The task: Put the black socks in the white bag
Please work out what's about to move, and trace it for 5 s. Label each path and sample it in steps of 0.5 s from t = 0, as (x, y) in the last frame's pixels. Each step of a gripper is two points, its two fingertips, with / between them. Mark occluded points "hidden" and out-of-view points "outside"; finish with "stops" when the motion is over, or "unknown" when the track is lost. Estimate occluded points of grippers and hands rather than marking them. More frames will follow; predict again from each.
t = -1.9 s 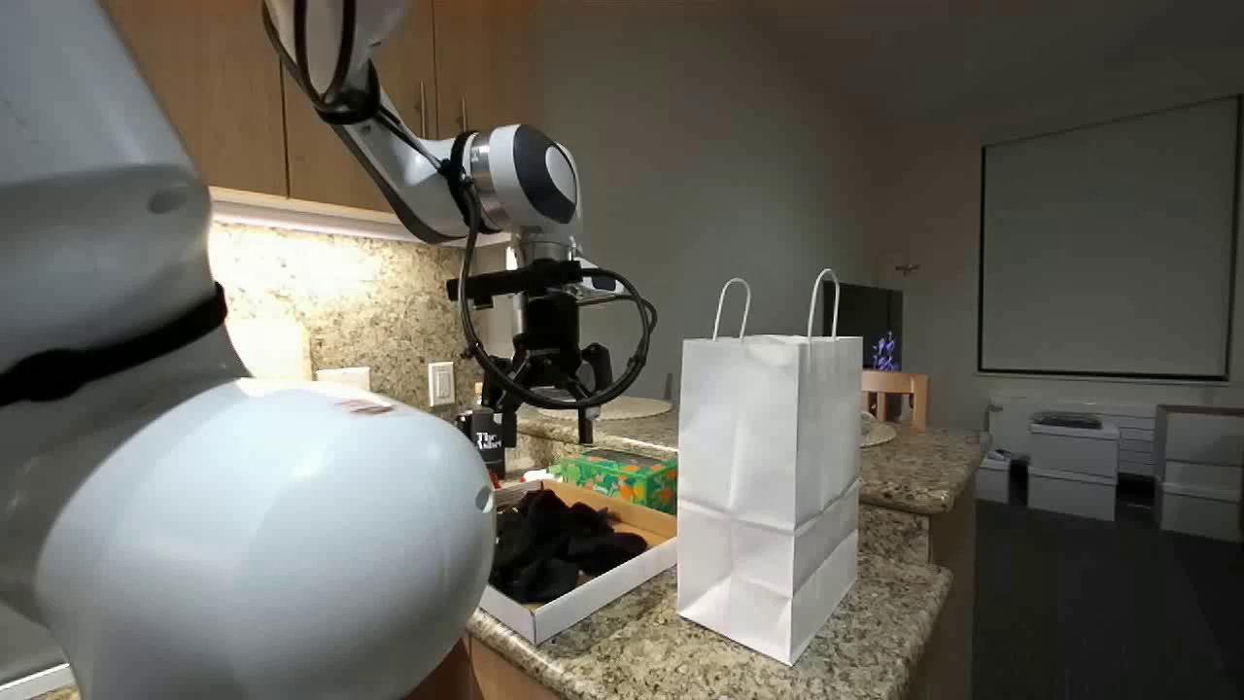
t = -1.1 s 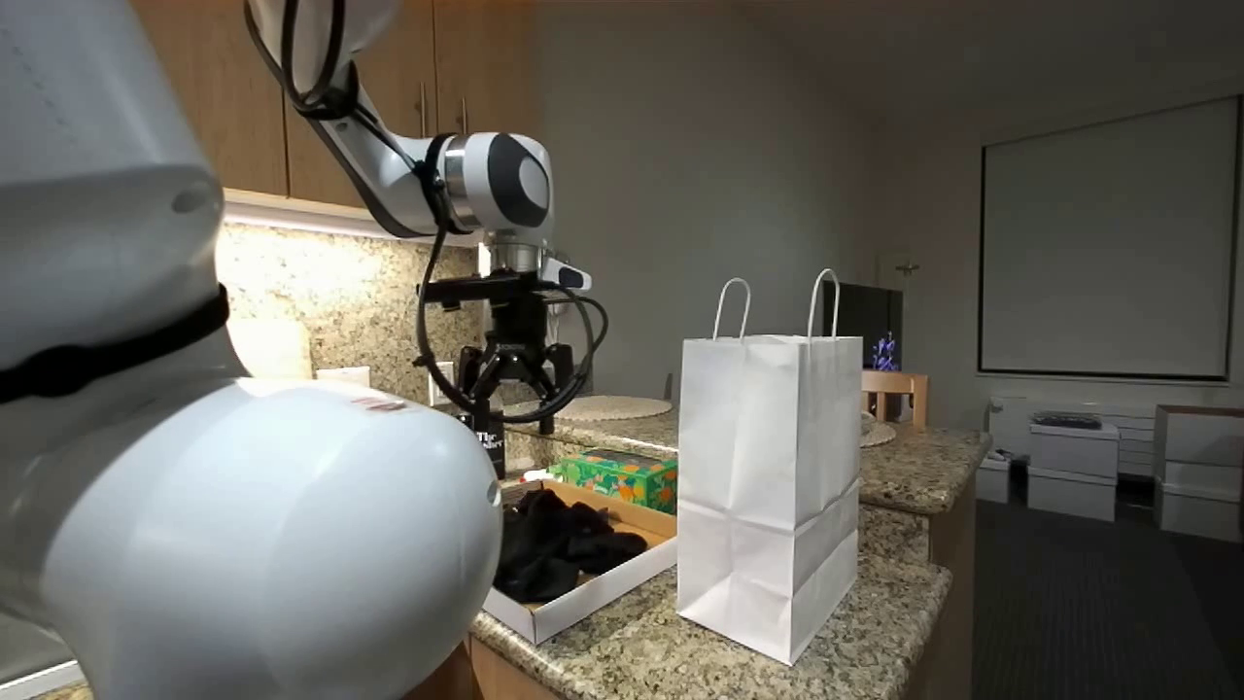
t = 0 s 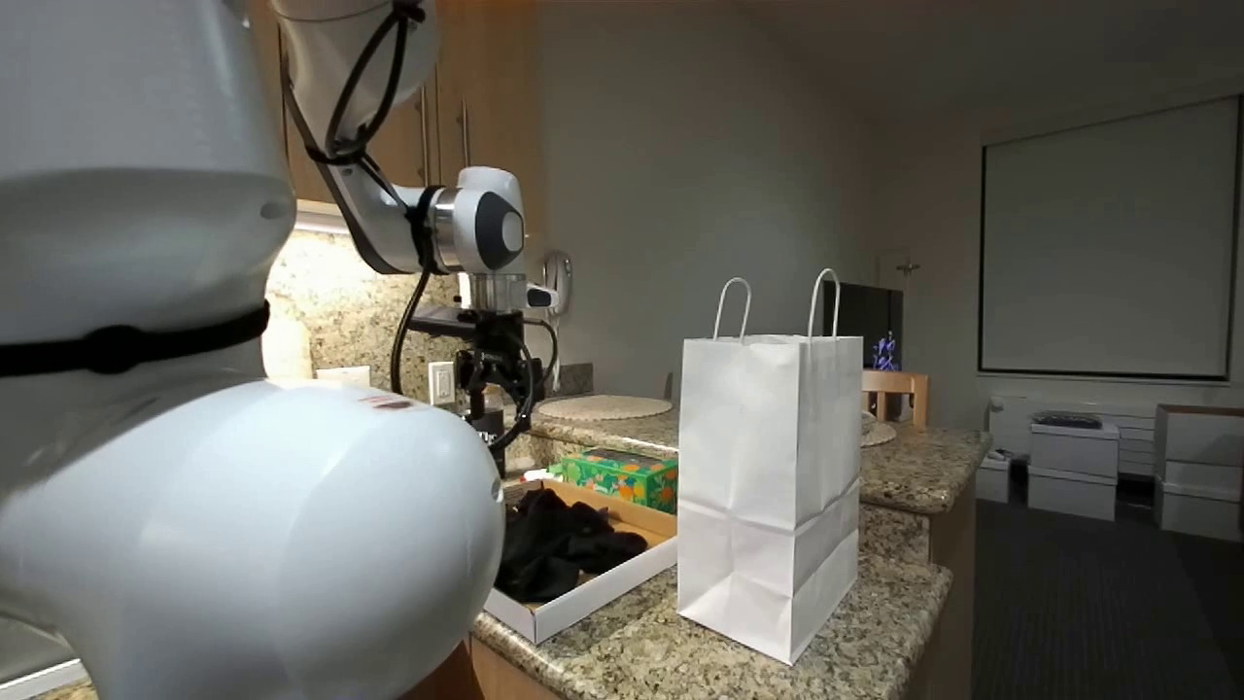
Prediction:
black sock bundle: (546, 525) (546, 525) (546, 525) (545, 528) (544, 530) (544, 495) (554, 385) (609, 262) (690, 199) (755, 192) (776, 236)
gripper: (522, 430)/(480, 420) (565, 466)/(525, 454) (562, 505)/(526, 494) (530, 530)/(513, 526) (516, 532)/(511, 530) (520, 478)/(516, 476) (533, 363)/(528, 363) (593, 230)/(587, 231) (689, 141)/(682, 143) (762, 151)/(755, 152) (797, 199)/(789, 201)

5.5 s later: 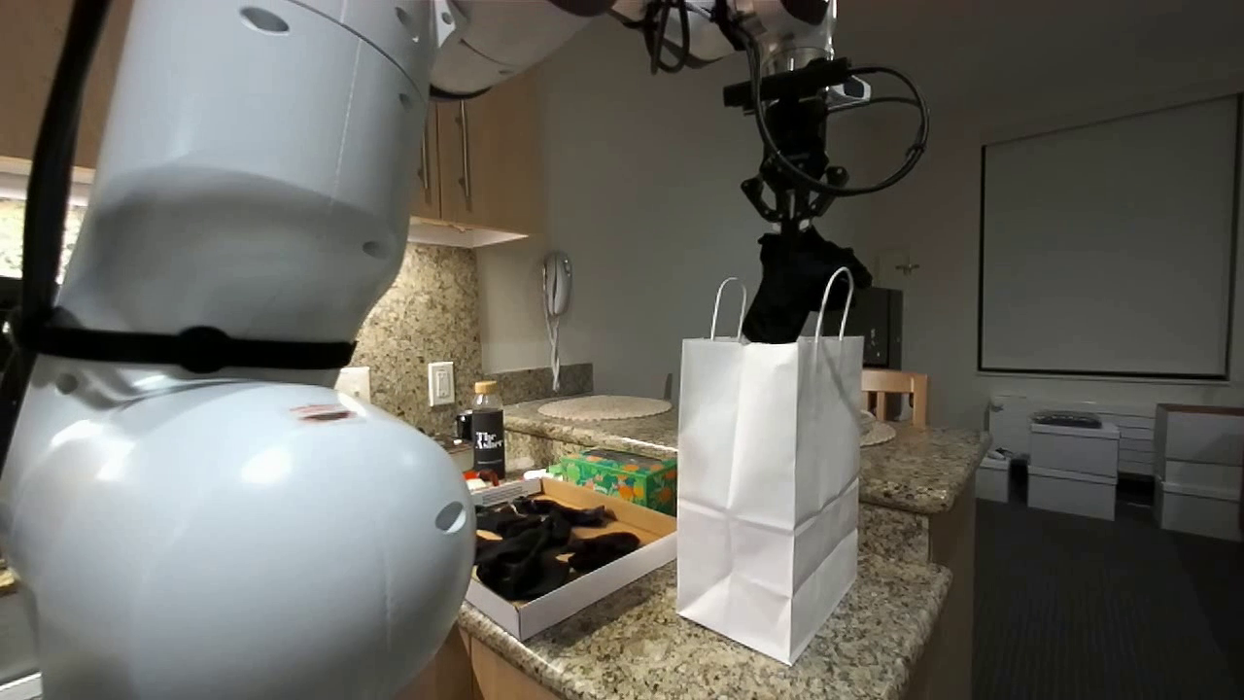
gripper: (796, 252)/(789, 253) (799, 250)/(772, 252) (801, 222)/(742, 229) (696, 199)/(635, 206) (563, 283)/(510, 285) (546, 412)/(503, 406) (535, 493)/(500, 482) (535, 523)/(504, 510) (523, 542)/(502, 532) (516, 539)/(510, 535) (518, 508)/(513, 506)

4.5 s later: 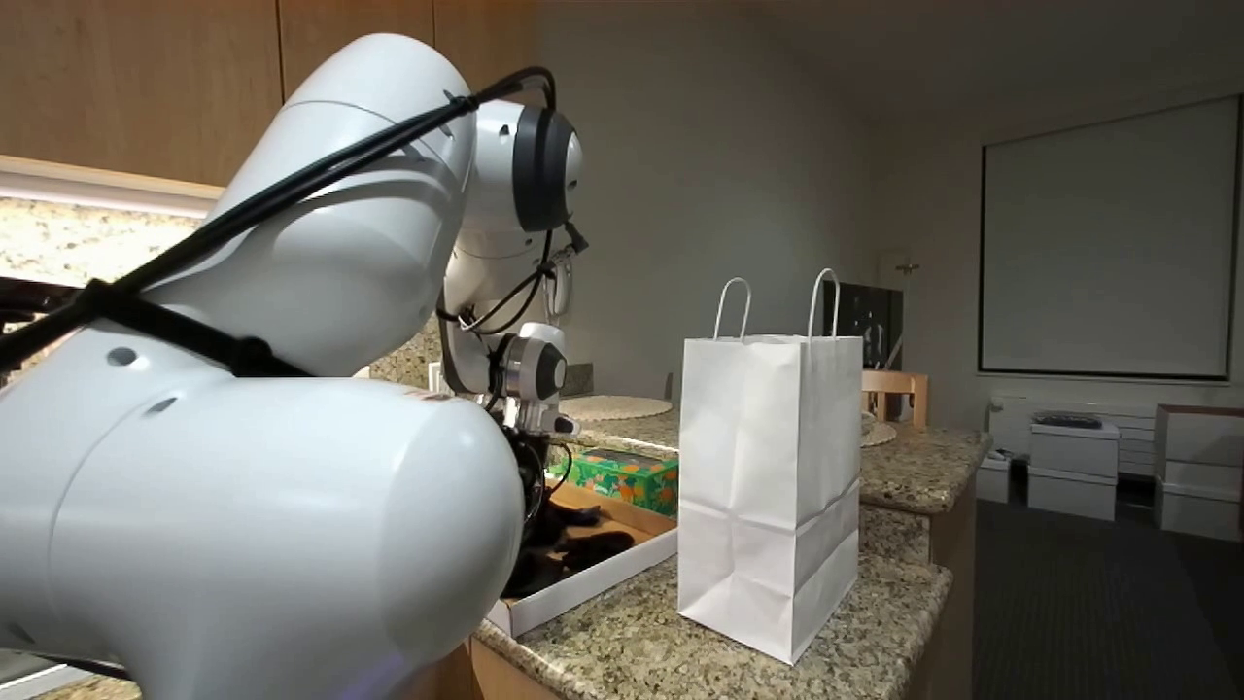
black sock: (519, 533) (517, 521) (523, 431) (555, 315) (634, 291) (713, 266) (785, 267) hidden hidden hidden hidden
gripper: (516, 539)/(509, 535) (518, 513)/(513, 511) (521, 407)/(515, 406) (556, 274)/(549, 275) (663, 160)/(655, 163) (763, 158)/(753, 161) (783, 217)/(773, 219) (797, 218)/(756, 226) (703, 200)/(646, 210) (583, 266)/(537, 269) (589, 390)/(557, 383)

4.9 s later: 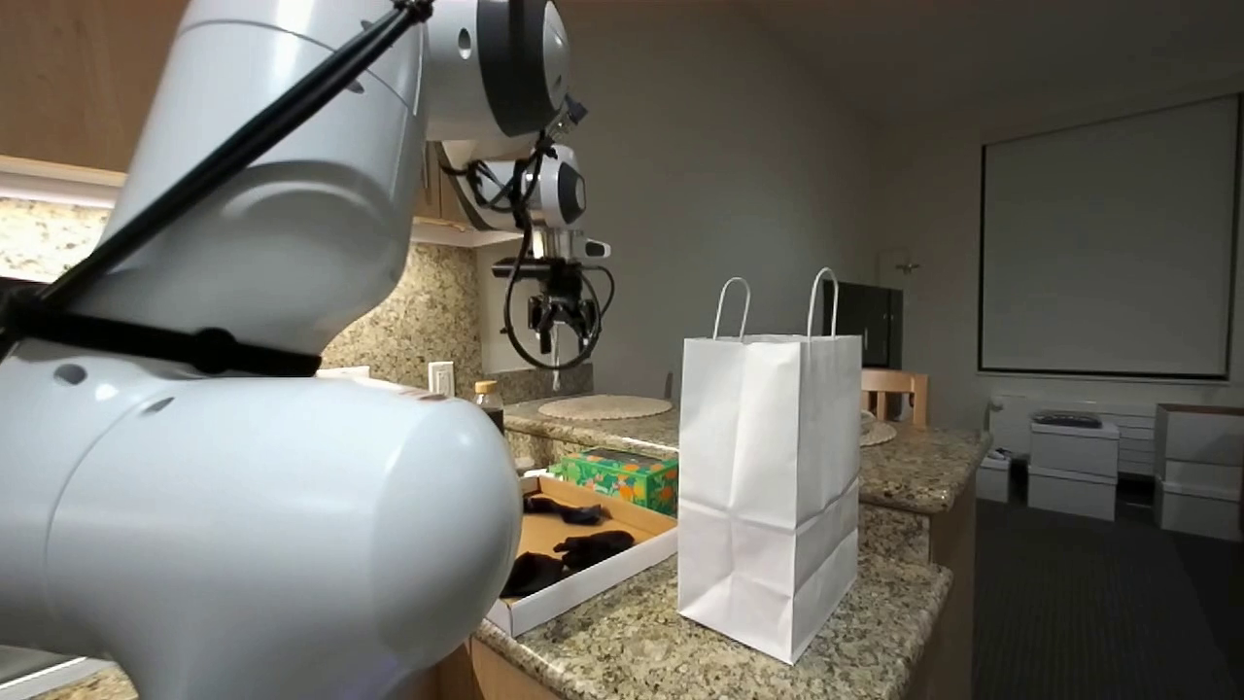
black sock: (593, 550) (593, 550) (593, 550) (590, 550) (585, 549) (601, 456) (625, 330) (682, 189) (771, 186) (776, 259) hidden
gripper: (583, 354)/(548, 350) (600, 473)/(573, 461) (595, 537)/(574, 519) (582, 571)/(566, 554) (578, 566)/(572, 560) (593, 500)/(590, 498) (628, 348)/(623, 348) (684, 198)/(677, 200) (781, 188)/(773, 189) (781, 270)/(763, 272) (749, 216)/(707, 219)

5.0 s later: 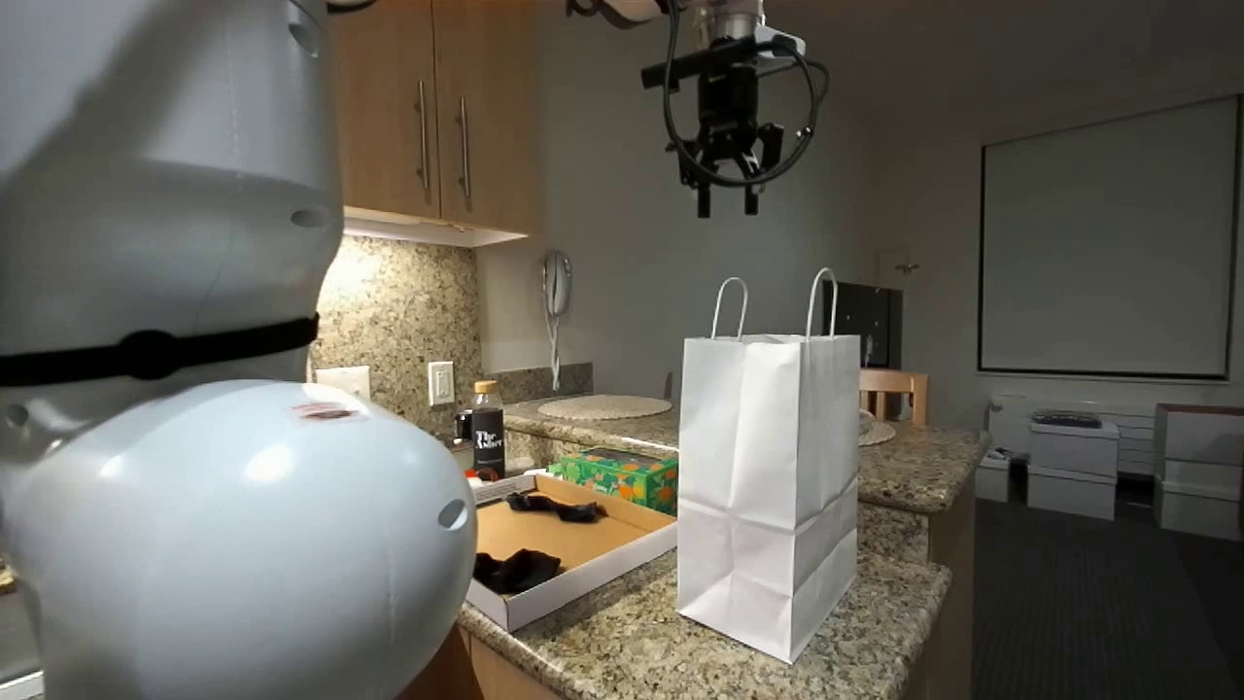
black sock: (556, 509) (556, 509) (556, 509) (556, 509) (556, 509) (556, 509) (558, 509) (562, 507) (567, 505) (586, 452) (622, 341)
gripper: (749, 216)/(707, 219) (596, 235)/(549, 235) (553, 357)/(511, 351) (536, 431)/(498, 422) (559, 482)/(524, 471) (556, 513)/(521, 501) (559, 516)/(528, 505) (554, 518)/(540, 514) (554, 516)/(551, 515) (569, 453)/(565, 453) (603, 340)/(598, 340)

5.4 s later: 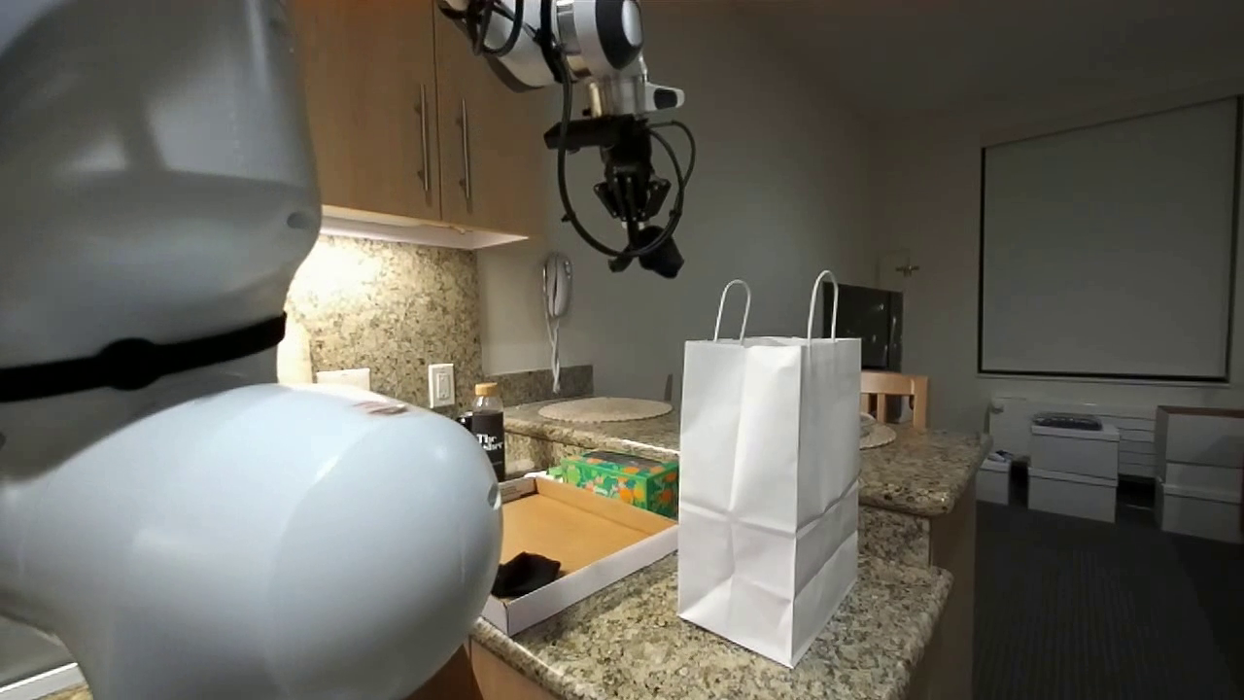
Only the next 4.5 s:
black sock: (651, 253) (721, 190) (754, 233) (757, 293) hidden hidden hidden hidden hidden hidden
gripper: (642, 242)/(638, 242) (726, 141)/(722, 141) (745, 221)/(740, 222) (757, 277)/(751, 278) (757, 264)/(725, 264) (629, 224)/(579, 225) (570, 346)/(523, 341) (544, 490)/(505, 474) (550, 533)/(521, 515) (535, 558)/(512, 541)

